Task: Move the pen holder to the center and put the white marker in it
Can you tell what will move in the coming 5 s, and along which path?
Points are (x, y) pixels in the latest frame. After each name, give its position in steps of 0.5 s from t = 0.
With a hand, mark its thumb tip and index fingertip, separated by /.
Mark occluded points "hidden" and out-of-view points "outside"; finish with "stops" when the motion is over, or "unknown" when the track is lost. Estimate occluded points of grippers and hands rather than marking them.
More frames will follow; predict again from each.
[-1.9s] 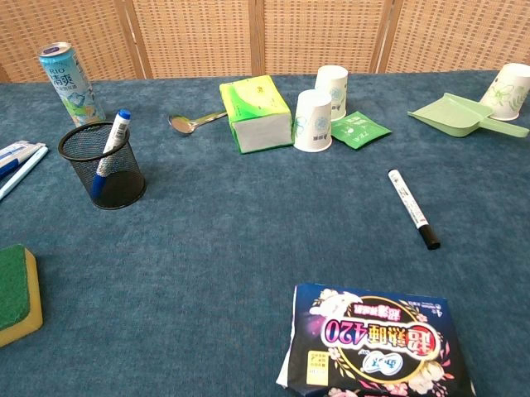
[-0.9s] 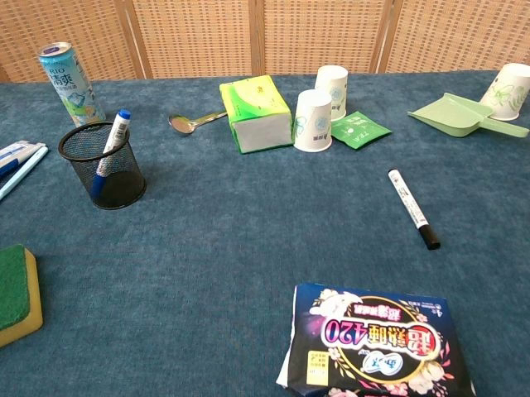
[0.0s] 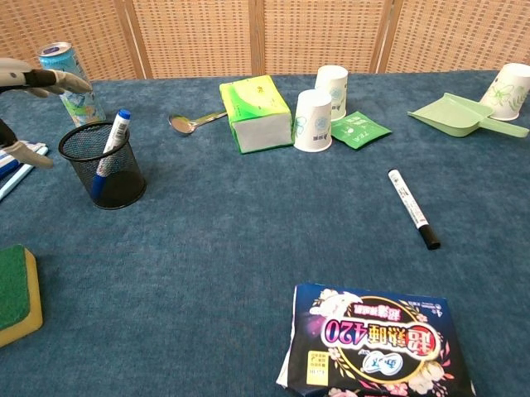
black mesh pen holder: (104, 166) (111, 161) (128, 156) (209, 110) (280, 104) (310, 123) (312, 139) (312, 146) stops
white marker with blue cap: (110, 154) (117, 150) (130, 141) (212, 92) (286, 89) (317, 112) (320, 128) (319, 132) stops
left robot hand: (51, 164)/(90, 89) (90, 170)/(124, 98) (112, 170)/(132, 104) (190, 127)/(215, 52) (264, 120)/(288, 56) (297, 137)/(319, 84) (301, 153)/(325, 99) (305, 160)/(335, 88) (287, 141)/(326, 60) (139, 71)/(166, 0) outside

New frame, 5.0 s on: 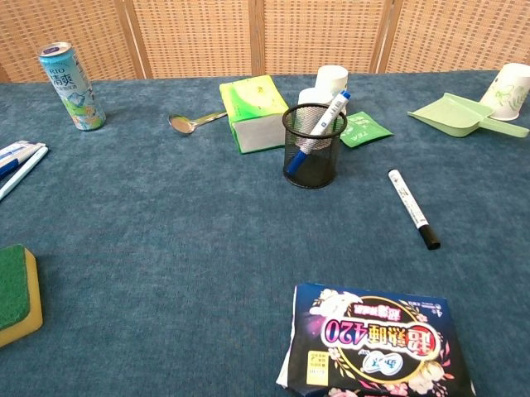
white marker with black cap: (414, 209) (414, 209) (414, 209) (414, 209) (414, 209) (414, 209) (414, 209) (414, 209) (437, 208) (470, 202) (499, 189)
right robot hand: outside outside outside (437, 190)/(419, 87) (423, 181)/(417, 113) (410, 185)/(412, 132) (405, 197)/(409, 142) (407, 211)/(411, 156) (429, 216)/(434, 159) (479, 213)/(482, 150) (486, 210)/(489, 151)

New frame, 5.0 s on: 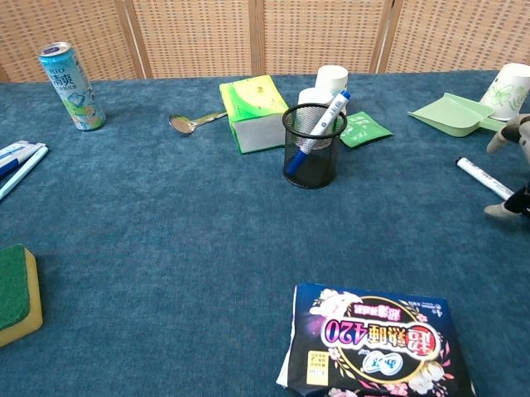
white marker with black cap: (499, 189) (506, 185) (505, 186) (505, 186) (505, 186) (505, 185) (505, 185) (505, 186) (503, 152) (487, 78) (425, 32)
right robot hand: (486, 210)/(489, 151) (492, 199)/(503, 159) (495, 189)/(508, 156) (489, 185)/(502, 156) (488, 192)/(502, 168) (488, 192)/(503, 173) (493, 188)/(505, 176) (496, 188)/(506, 177) (494, 155)/(505, 143) (475, 82)/(488, 67) (411, 33)/(423, 17)

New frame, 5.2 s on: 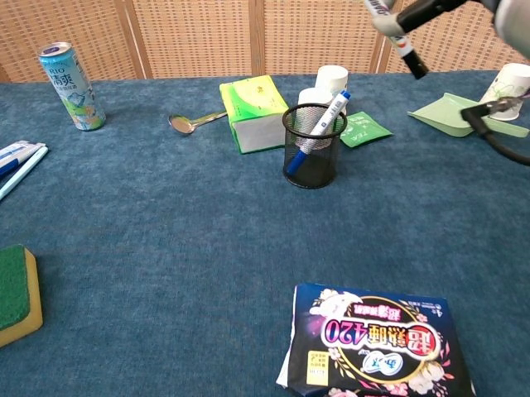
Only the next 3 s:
white marker with black cap: (389, 23) (310, 31) (265, 49) (276, 65) (291, 87) (301, 134) (301, 134)
right robot hand: (374, 22)/(386, 7) (296, 26)/(308, 14) (256, 52)/(267, 41) (268, 67)/(280, 57) (283, 77)/(295, 64) (292, 67)/(300, 39) (379, 55)/(388, 8)

